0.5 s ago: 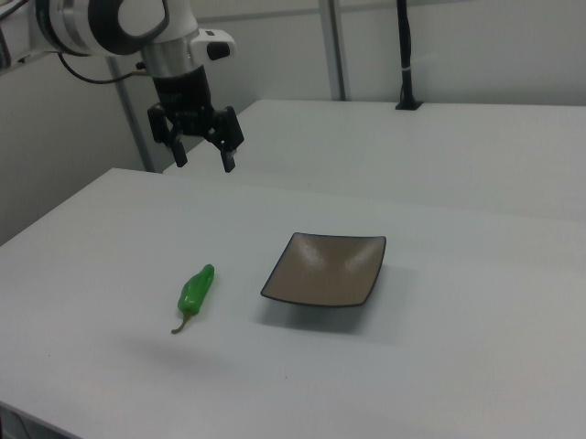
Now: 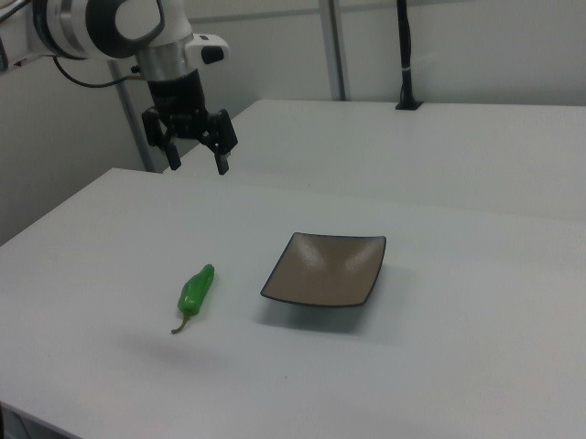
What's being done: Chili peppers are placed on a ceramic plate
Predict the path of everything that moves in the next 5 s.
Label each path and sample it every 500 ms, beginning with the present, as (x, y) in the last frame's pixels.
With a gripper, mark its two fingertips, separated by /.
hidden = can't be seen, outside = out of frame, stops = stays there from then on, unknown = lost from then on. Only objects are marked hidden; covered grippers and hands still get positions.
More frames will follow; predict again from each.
green chili pepper: (195, 294) (195, 294) (195, 294) (195, 294) (195, 294) (195, 294) (195, 294) (193, 293) (190, 283) (184, 255) (184, 228)
gripper: (223, 172)/(180, 168) (216, 176)/(172, 173) (179, 183)/(136, 181) (159, 203)/(122, 199) (177, 237)/(143, 232) (199, 263)/(164, 261) (210, 283)/(176, 283) (207, 293)/(184, 292) (204, 289)/(188, 290) (186, 249)/(170, 249) (200, 229)/(182, 230)

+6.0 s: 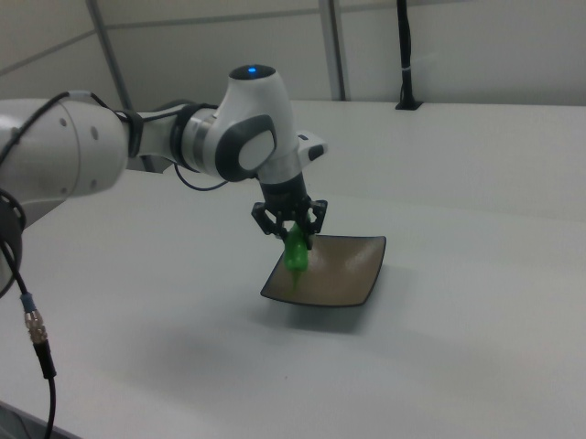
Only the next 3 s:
green chili pepper: (297, 248) (316, 254) (335, 260) (340, 262) stops
gripper: (311, 247)/(292, 247) (330, 254)/(313, 254) (343, 249)/(307, 249) (334, 235)/(293, 234) (261, 203)/(218, 196) (179, 189)/(136, 181) (198, 187)/(156, 181)

